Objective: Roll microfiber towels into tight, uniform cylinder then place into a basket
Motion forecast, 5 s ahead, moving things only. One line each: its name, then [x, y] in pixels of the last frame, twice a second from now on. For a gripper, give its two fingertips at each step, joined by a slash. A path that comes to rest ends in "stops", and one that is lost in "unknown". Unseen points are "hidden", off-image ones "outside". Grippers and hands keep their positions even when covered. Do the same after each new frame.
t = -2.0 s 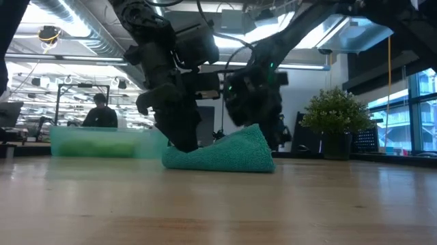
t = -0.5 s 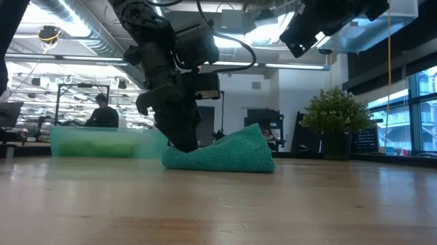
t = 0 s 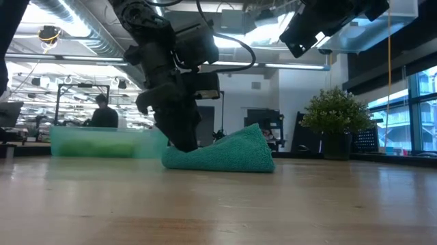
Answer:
rolled teal microfiber towel: [222, 152] [224, 152] [225, 152] [225, 152] [225, 152] [224, 151] [219, 144] [211, 121] [192, 86] [160, 72] [133, 92]
robot's left gripper: [195, 160]/[194, 160] [206, 140]/[204, 139] [211, 131]/[202, 127] [223, 145]/[213, 144] [229, 167]/[220, 170] [227, 167]/[222, 170] [220, 168]/[218, 168] [217, 135]/[217, 134] [207, 103]/[207, 103] [162, 67]/[161, 67] [137, 105]/[137, 104]
robot's right gripper: [290, 28]/[281, 38] [290, 28]/[281, 38] [290, 28]/[281, 38] [289, 28]/[281, 38] [289, 27]/[280, 37] [289, 27]/[280, 37] [289, 27]/[280, 37] [289, 27]/[280, 37] [283, 25]/[275, 35] [261, 9]/[256, 18] [253, 30]/[252, 36]

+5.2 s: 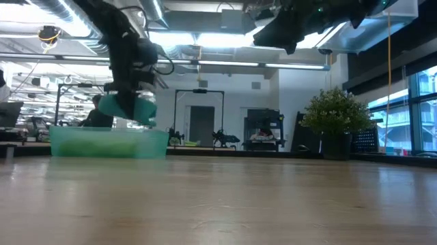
rolled teal microfiber towel: [127, 109] [124, 127] [121, 129] [122, 132] [121, 140] stops
robot's left gripper: [133, 117]/[132, 117] [130, 133]/[130, 134] [127, 135]/[127, 136] [127, 139]/[127, 139] [125, 148]/[125, 148] [122, 149]/[121, 149] [122, 148]/[119, 150] [125, 145]/[118, 148] [128, 121]/[126, 121] [135, 63]/[135, 54] [123, 47]/[120, 28]
robot's right gripper: [252, 37]/[253, 42] [252, 37]/[253, 42] [220, 37]/[221, 42] [196, 49]/[198, 54] stops

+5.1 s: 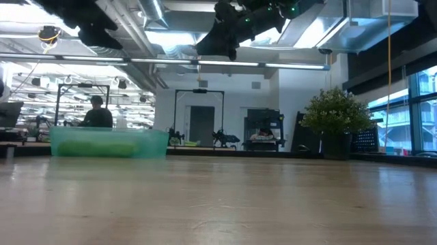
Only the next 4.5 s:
robot's left gripper: [123, 48]/[118, 29] [113, 45]/[106, 25] [112, 45]/[102, 21] [119, 48]/[107, 25] [123, 68]/[110, 45] [124, 70]/[109, 51] stops
robot's right gripper: [194, 47]/[196, 52] [191, 21]/[191, 21] outside outside outside [342, 35]/[341, 35] [344, 39]/[342, 40] stops

